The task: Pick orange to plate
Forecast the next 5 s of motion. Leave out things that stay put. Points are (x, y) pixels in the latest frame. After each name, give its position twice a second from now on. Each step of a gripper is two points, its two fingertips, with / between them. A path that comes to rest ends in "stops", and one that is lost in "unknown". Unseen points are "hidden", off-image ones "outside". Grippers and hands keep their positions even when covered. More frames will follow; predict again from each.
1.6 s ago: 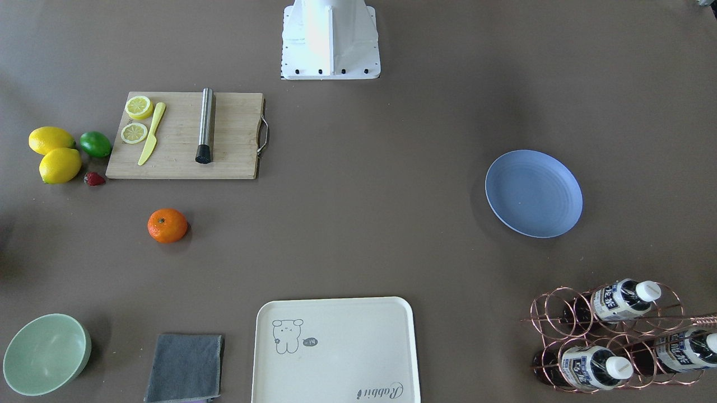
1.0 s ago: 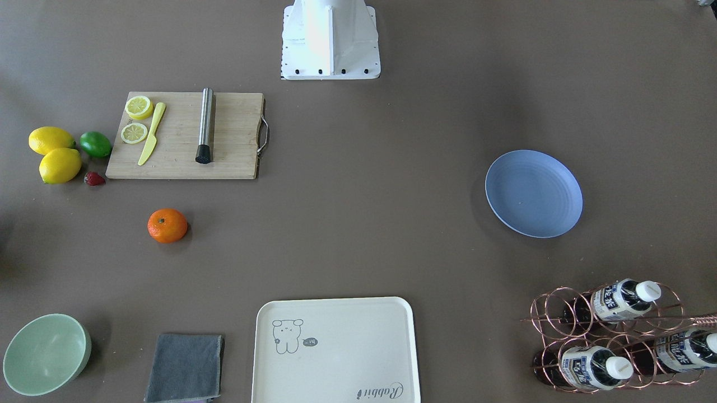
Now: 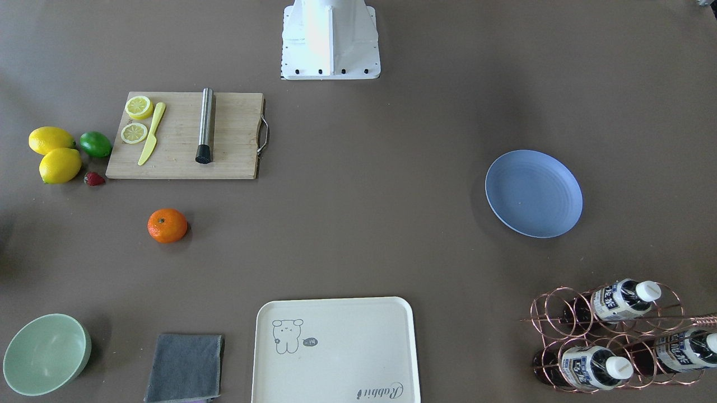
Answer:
robot's left gripper: outside outside outside outside outside outside outside (667, 185)/(631, 175) (627, 191)/(595, 182) (601, 194)/(569, 183) (586, 195)/(555, 183)
robot's right gripper: outside outside outside outside outside outside outside outside outside outside (2, 193)/outside

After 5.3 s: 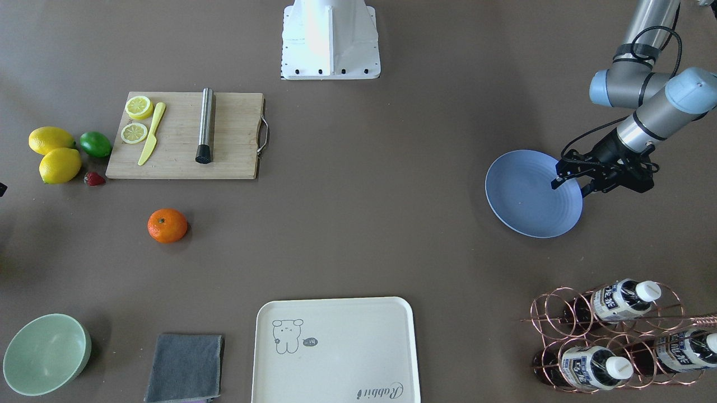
blue plate: (533, 194) (514, 188) (493, 178) (460, 166) (401, 158) (354, 158) (332, 162) (330, 169) (328, 175) stops
robot's left gripper: (580, 195)/(552, 184) (558, 194)/(554, 192) (539, 188)/(538, 188) (514, 164)/(512, 164) (453, 156)/(452, 156) (395, 151)/(394, 150) (379, 159)/(378, 159) (374, 162)/(372, 162) (383, 158)/(355, 157) stops
robot's right gripper: (2, 193)/outside (1, 193)/outside (1, 195)/outside (13, 199)/outside (69, 213)/(23, 215) (142, 220)/(97, 222) (177, 218)/(134, 219) (184, 218)/(142, 219) (183, 222)/(141, 222) (186, 227)/(146, 227) (192, 228)/(159, 228)

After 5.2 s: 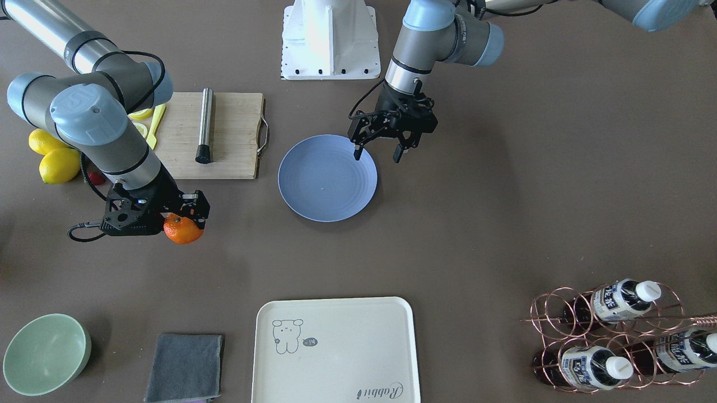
orange: (183, 226) (225, 209) (267, 193) (310, 176) (320, 178) (331, 180) stops
robot's left gripper: (394, 161)/(358, 158) (439, 163)/(399, 160) (502, 165)/(458, 160) (525, 163)/(483, 160) (537, 162)/(495, 159) (539, 164)/(497, 162) (544, 159)/(503, 156) (605, 146)/(561, 141) outside/(683, 135) outside outside
robot's right gripper: (201, 226)/(168, 228) (247, 203)/(211, 205) (311, 176)/(277, 179) (328, 176)/(296, 179) (342, 182)/(312, 184) (356, 177)/(318, 179) (337, 176)/(295, 176) (227, 183)/(179, 187) (60, 198)/(3, 209) outside outside

